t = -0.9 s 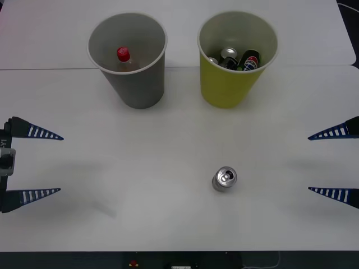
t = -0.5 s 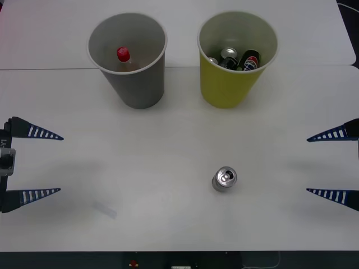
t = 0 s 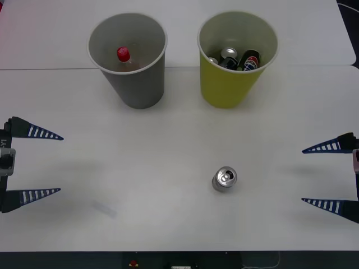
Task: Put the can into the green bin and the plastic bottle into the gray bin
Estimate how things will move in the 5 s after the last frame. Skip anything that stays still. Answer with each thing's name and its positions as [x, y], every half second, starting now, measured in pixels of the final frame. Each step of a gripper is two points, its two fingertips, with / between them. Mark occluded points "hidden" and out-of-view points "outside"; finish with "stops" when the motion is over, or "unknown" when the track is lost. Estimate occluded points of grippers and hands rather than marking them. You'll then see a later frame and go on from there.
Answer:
black soda can: [224, 179] [224, 179] [224, 179] [224, 179] [224, 179] [224, 179] [223, 180] [229, 175] [241, 166] [256, 143] [283, 106]
robot's right gripper: [306, 197]/[306, 154] [287, 199]/[289, 156] [265, 198]/[270, 158] [238, 195]/[245, 158] [220, 196]/[227, 160] [212, 193]/[217, 166] [214, 182]/[214, 179] [219, 177]/[219, 174] [229, 167]/[230, 164] [242, 141]/[243, 139] [269, 103]/[270, 102]

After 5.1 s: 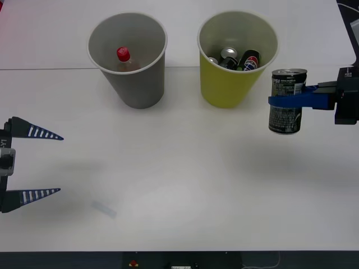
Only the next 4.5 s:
black soda can: [287, 101] [294, 46] [279, 17] [259, 14] [228, 36] [211, 47] stops
robot's right gripper: [270, 96]/[271, 95] [279, 38]/[280, 37] [265, 10]/[267, 10] [252, 5]/[254, 4] [240, 7]/outside [244, 17]/outside [257, 59]/[268, 24] [274, 107]/[277, 64] [292, 147]/[287, 99] [299, 172]/[292, 125]

